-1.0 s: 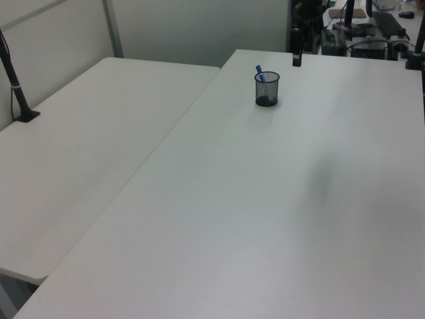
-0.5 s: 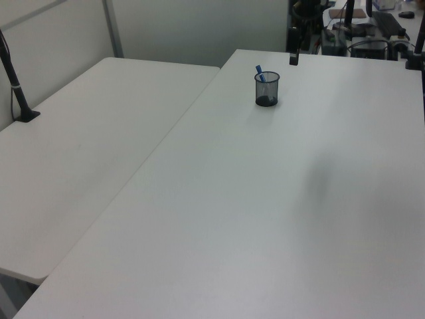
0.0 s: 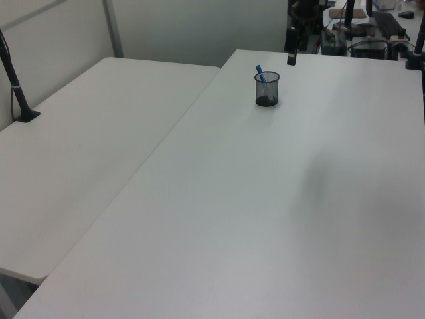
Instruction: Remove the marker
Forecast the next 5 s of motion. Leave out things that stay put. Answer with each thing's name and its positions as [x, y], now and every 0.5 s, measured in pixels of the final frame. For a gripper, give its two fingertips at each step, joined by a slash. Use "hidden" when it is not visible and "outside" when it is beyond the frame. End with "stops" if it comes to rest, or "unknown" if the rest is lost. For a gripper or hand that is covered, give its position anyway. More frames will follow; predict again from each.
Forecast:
blue and white marker: [264, 84] [264, 84] [264, 84] [264, 84] [264, 84] [264, 84] [264, 84] [263, 82] [261, 72] [258, 55] [261, 83]
gripper: [303, 51]/[292, 64] [295, 56]/[284, 70] [290, 45]/[275, 56] [290, 40]/[273, 48] [281, 50]/[264, 56] [270, 59]/[257, 63] [262, 69]/[254, 71] [259, 69]/[256, 70] [256, 54]/[253, 55] [254, 34]/[250, 35] [250, 67]/[248, 69]

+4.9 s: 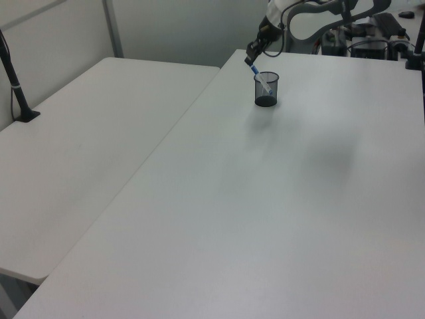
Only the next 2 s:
blue and white marker: [261, 78] [262, 109] [263, 123] stops
gripper: [250, 61]/[248, 62] [251, 101]/[249, 103] [250, 103]/[244, 113] [266, 84]/[258, 97] [308, 54]/[300, 68]

